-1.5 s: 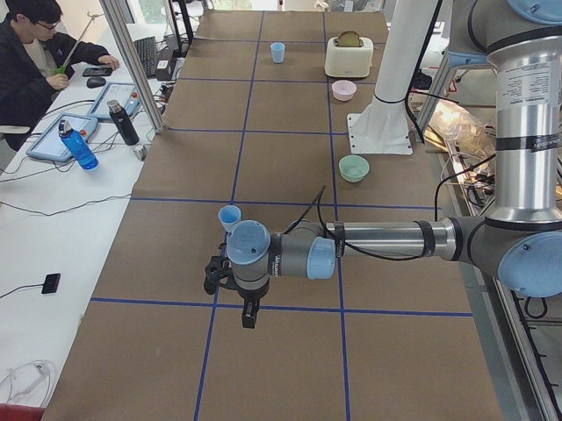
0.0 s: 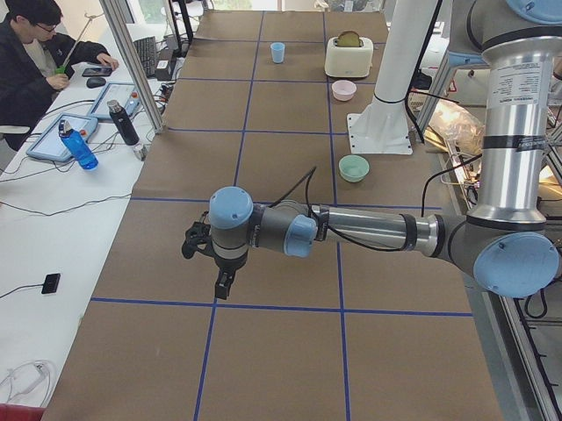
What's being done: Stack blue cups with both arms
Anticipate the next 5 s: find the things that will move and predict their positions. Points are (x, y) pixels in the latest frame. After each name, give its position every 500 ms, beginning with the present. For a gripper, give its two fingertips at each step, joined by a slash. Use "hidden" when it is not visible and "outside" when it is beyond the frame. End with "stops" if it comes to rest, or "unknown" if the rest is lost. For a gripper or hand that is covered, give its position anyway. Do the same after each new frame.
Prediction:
light blue cup: hidden hidden (231, 219) (231, 219) (231, 219) (231, 219) (233, 206) (239, 172) (253, 133) (270, 122) (278, 123)
robot's left gripper: (210, 281)/(224, 253) (188, 256)/(209, 233) (196, 244)/(216, 222) (214, 232)/(227, 209) (218, 231)/(227, 210) (219, 233)/(227, 217) (226, 215)/(227, 214) (230, 170)/(231, 169) (258, 131)/(258, 130) (278, 127)/(278, 127) (280, 130)/(280, 129)
robot's right gripper: outside outside outside (253, 11)/(251, 4) (258, 14)/(255, 6) stops

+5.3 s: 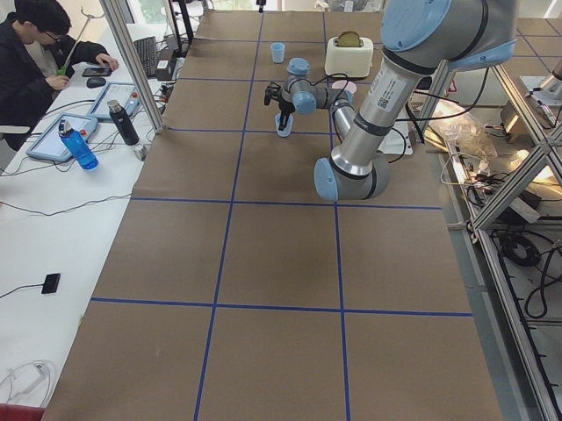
light blue cup: (278, 53) (278, 53) (278, 53) (278, 53) (278, 53) (278, 53) (277, 52) (276, 51) (275, 55) (272, 71) (269, 87)
robot's left gripper: (280, 131)/(280, 129) (272, 131)/(276, 118) (240, 155)/(249, 139) (205, 219)/(220, 198) (209, 300)/(221, 271) (223, 312)/(233, 280) (223, 312)/(233, 280) (224, 313)/(234, 281) (226, 314)/(236, 282) stops
robot's right gripper: (260, 14)/(258, 7) (261, 15)/(258, 7) (263, 15)/(260, 8) (269, 20)/(267, 13) (276, 28)/(272, 21) (277, 41)/(273, 33) (277, 48)/(273, 41) (275, 48)/(275, 47) (268, 46)/(268, 46) (255, 61)/(255, 61) (264, 83)/(264, 82)

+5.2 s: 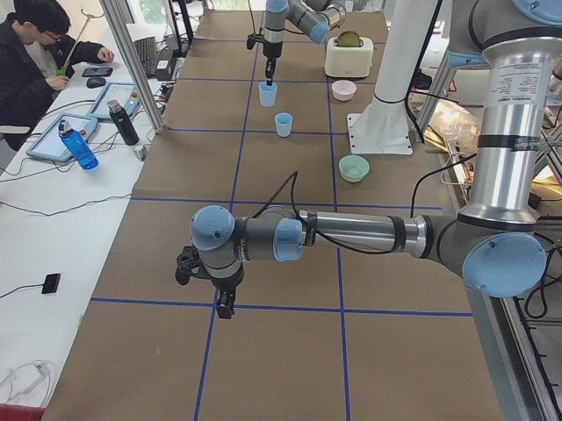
light blue cup: (268, 94) (274, 100) (280, 106) (286, 113) (285, 117) (283, 121) stops
robot's left gripper: (230, 313)/(237, 280) (231, 314)/(238, 281) (232, 314)/(238, 281) (232, 314)/(238, 281) (232, 314)/(238, 282) (232, 313)/(238, 281) (232, 314)/(239, 281) (235, 315)/(242, 283) (237, 313)/(244, 281) (242, 318)/(248, 286) (242, 319)/(249, 286)
robot's right gripper: (272, 91)/(272, 90) (284, 102)/(284, 101) (286, 104)/(287, 104) (286, 106)/(287, 104) (279, 102)/(282, 93) (255, 74)/(258, 64) (245, 29)/(244, 18) (265, 6)/outside (285, 2)/outside (288, 5)/outside (289, 6)/outside

